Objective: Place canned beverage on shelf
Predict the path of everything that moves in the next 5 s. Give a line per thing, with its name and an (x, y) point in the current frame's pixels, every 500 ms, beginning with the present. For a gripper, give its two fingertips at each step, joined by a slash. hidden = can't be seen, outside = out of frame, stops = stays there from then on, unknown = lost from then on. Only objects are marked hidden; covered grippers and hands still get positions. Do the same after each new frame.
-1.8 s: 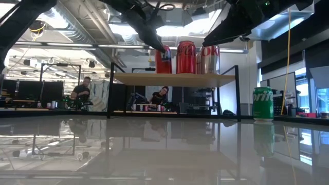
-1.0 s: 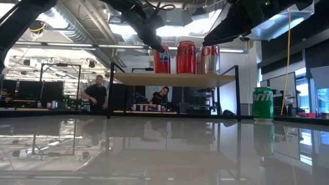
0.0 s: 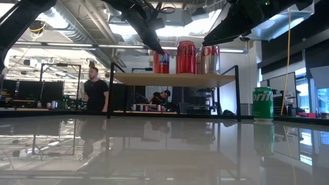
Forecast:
robot's left gripper: (165, 54)/(164, 53) (170, 41)/(170, 41) (181, 15)/(184, 9) (170, 20)/(172, 11) outside outside outside outside outside outside outside
robot's right gripper: (204, 41)/(203, 46) (204, 41)/(203, 46) (204, 41)/(203, 45) (203, 38)/(202, 44) (211, 25)/(203, 38) outside/(217, 16) outside outside outside stops

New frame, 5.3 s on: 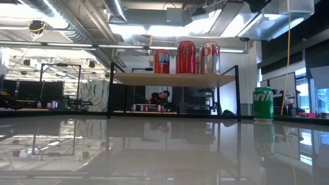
red-orange Fanta can: hidden hidden hidden hidden hidden (83, 2) (110, 16) (137, 31) (151, 41) (155, 50) (158, 56)
robot's left gripper: outside outside outside outside outside outside (144, 12)/(145, 2) (144, 32)/(147, 27) (150, 42)/(152, 39) (154, 54)/(156, 52) (158, 54)/(160, 51)
robot's right gripper: outside outside outside outside outside outside outside (221, 2)/(217, 15) (206, 34)/(207, 38) (206, 37)/(206, 40) (206, 37)/(206, 40)

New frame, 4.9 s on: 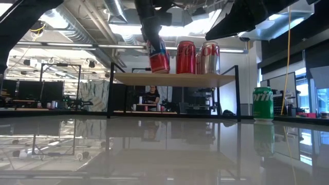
robot's left gripper: (157, 54)/(159, 51) (160, 56)/(162, 54) (163, 55)/(165, 54) (165, 55)/(167, 53) (165, 56)/(167, 54) (164, 59)/(166, 56) (163, 56)/(165, 54) (162, 45)/(165, 45) (158, 18)/(159, 8) (136, 18)/(139, 13) (138, 15)/(144, 6)
robot's right gripper: (207, 37)/(206, 40) (207, 37)/(207, 40) (207, 39)/(207, 41) (207, 39)/(207, 41) (207, 39)/(207, 41) (207, 39)/(207, 41) (207, 39)/(207, 41) (207, 39)/(207, 41) (207, 39)/(207, 41) (216, 34)/(215, 39) (224, 42)/(222, 47)

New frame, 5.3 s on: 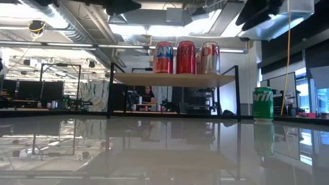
green Sprite can: (263, 104) (263, 104) (263, 104) (263, 104) (263, 104) (263, 104) (264, 104) (268, 98) (275, 79) (262, 69) (241, 62)
robot's left gripper: (142, 5)/outside (142, 13)/(147, 3) (142, 16)/(146, 6) (141, 17)/(146, 8) stops
robot's right gripper: (235, 27)/(242, 31) (255, 39)/(269, 36) (255, 54)/(270, 52) (249, 66)/(264, 64) (250, 87)/(266, 84) (252, 94)/(267, 90) (255, 99)/(269, 95) (262, 93)/(272, 91) (276, 68)/(283, 69) (267, 60)/(272, 63) (246, 47)/(246, 57)

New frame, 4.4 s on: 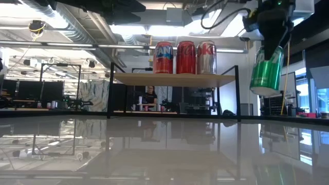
green Sprite can: (267, 71) (248, 62) (216, 73) (186, 88) (182, 93) (181, 95) (181, 95) (181, 95) (181, 95) (181, 95) (185, 95)
robot's left gripper: (141, 19)/(146, 10) (141, 19)/(146, 10) (135, 34)/(140, 26) (121, 54)/(123, 48) (121, 53)/(122, 47) (121, 52)/(123, 46) (128, 50)/(128, 40) (149, 58)/(154, 48) (166, 47)/(181, 35) (166, 60)/(197, 52) (169, 78)/(202, 73)
robot's right gripper: (266, 60)/(271, 63) (254, 50)/(256, 58) (220, 60)/(218, 66) (186, 71)/(185, 73) (186, 79)/(183, 80) (194, 67)/(190, 70) (217, 23)/(214, 31) (241, 43)/(240, 46) (252, 60)/(249, 60) (258, 64)/(251, 63) (264, 66)/(254, 66)

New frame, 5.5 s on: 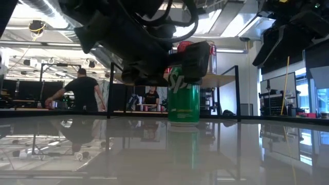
green Sprite can: (184, 95) (184, 95) (184, 96) (183, 97) (183, 97) (183, 98) (183, 98) (182, 98) (182, 90) (177, 56) (151, 29)
robot's left gripper: (169, 85)/(200, 83) (165, 79)/(195, 85) (158, 79)/(186, 89) (149, 78)/(174, 92) (153, 75)/(183, 74) (164, 77)/(194, 71) (169, 81)/(197, 78) (170, 97)/(197, 96) (177, 97)/(197, 99) (176, 47)/(193, 46) (143, 16)/(152, 15)

